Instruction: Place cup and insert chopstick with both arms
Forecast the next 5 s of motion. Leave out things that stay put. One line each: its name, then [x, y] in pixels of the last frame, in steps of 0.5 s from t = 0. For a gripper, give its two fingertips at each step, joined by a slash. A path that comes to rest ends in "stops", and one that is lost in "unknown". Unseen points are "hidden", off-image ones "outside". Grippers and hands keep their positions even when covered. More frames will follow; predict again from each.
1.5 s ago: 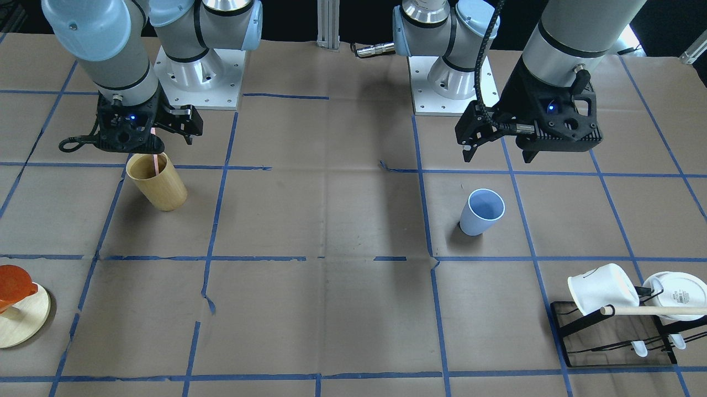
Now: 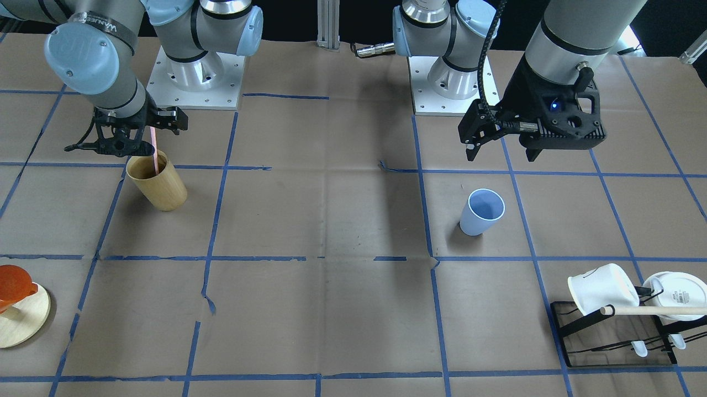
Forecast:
pink chopstick: [157, 167] [157, 167] [157, 167] [151, 168] [146, 169] [138, 152] [129, 133] [123, 120] [123, 125] [132, 128] [147, 131]
tan bamboo cup: [157, 181] [157, 181] [157, 182] [156, 187] [154, 191] [152, 194] stops
robot's left gripper: [527, 157]/[472, 156] [527, 156]/[472, 156] [527, 156]/[472, 156] [527, 156]/[473, 156] [536, 158]/[482, 158] [551, 162]/[501, 161] [553, 181]/[509, 181] [533, 196]/[494, 197] [518, 196]/[482, 197] [511, 201]/[484, 202] [498, 203]/[496, 203]
robot's right gripper: [174, 132]/[130, 128] [162, 132]/[146, 131] [159, 131]/[154, 131] [157, 132]/[152, 132] [147, 132]/[143, 132] [129, 121]/[124, 120] [120, 94]/[115, 94] [116, 87]/[110, 86] [116, 95]/[110, 95] [127, 102]/[122, 101] [143, 103]/[138, 103]

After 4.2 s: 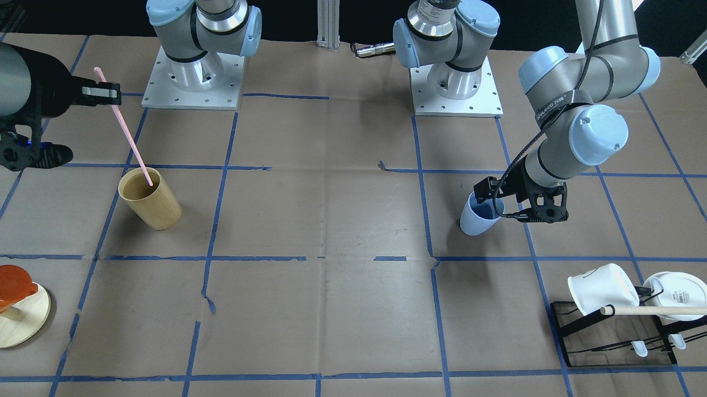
light blue cup: [481, 213] [478, 211] [473, 213] [449, 218] [399, 225] [349, 232] [322, 236] stops
pink chopstick: [124, 127] [140, 130] [150, 130] [156, 129] [158, 130] [160, 131] [167, 130] [180, 126] [194, 123] [220, 121] [258, 121]
robot's left gripper: [516, 199]/[480, 199] [503, 202]/[490, 203] [494, 205]/[492, 205] [441, 219]/[439, 219] [367, 226]/[365, 226] [346, 227]/[344, 227] [356, 228]/[330, 227] [391, 215]/[343, 213] [460, 174]/[409, 172] [496, 168]/[443, 168] [503, 163]/[449, 163]
robot's right gripper: [121, 99]/[116, 98] [137, 104]/[132, 103] [147, 102]/[142, 101] [156, 100]/[150, 99] [154, 101]/[149, 100] [154, 105]/[149, 104] [156, 105]/[151, 104] [160, 101]/[154, 100] [178, 97]/[173, 97] [218, 94]/[213, 93] [256, 96]/[251, 95]

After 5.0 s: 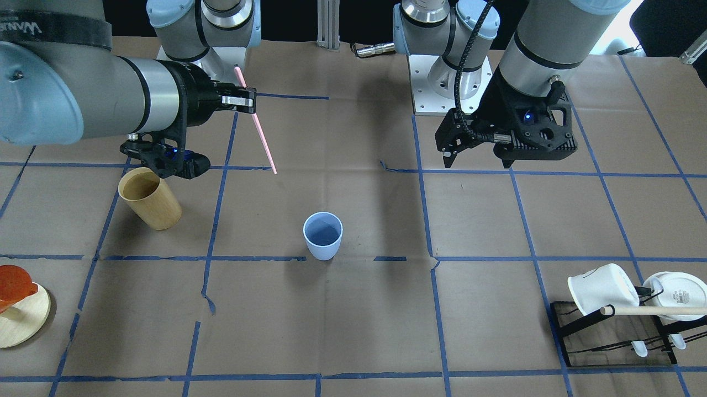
pink chopstick: [256, 120] [277, 134] [291, 150] [297, 168] [303, 175] [308, 179] [312, 181] [312, 181] [311, 183] [307, 208] [305, 216]
robot's right gripper: [253, 96]/[248, 95] [282, 102]/[278, 100] [288, 133]/[284, 131] [294, 147]/[290, 145] [299, 155]/[295, 154] [304, 157]/[300, 156] [309, 157]/[304, 155] [309, 157]/[305, 156] [310, 157]/[304, 155] [317, 159]/[296, 153] [314, 158]/[294, 153]

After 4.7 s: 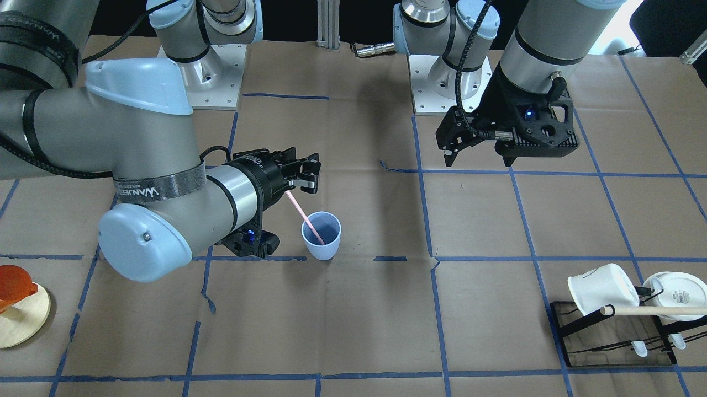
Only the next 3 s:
robot's right gripper: [317, 159]/[296, 153] [306, 160]/[287, 155] [282, 164]/[264, 161] [272, 159]/[257, 157] [244, 165]/[226, 164] [220, 179]/[186, 177] [196, 172]/[140, 168]

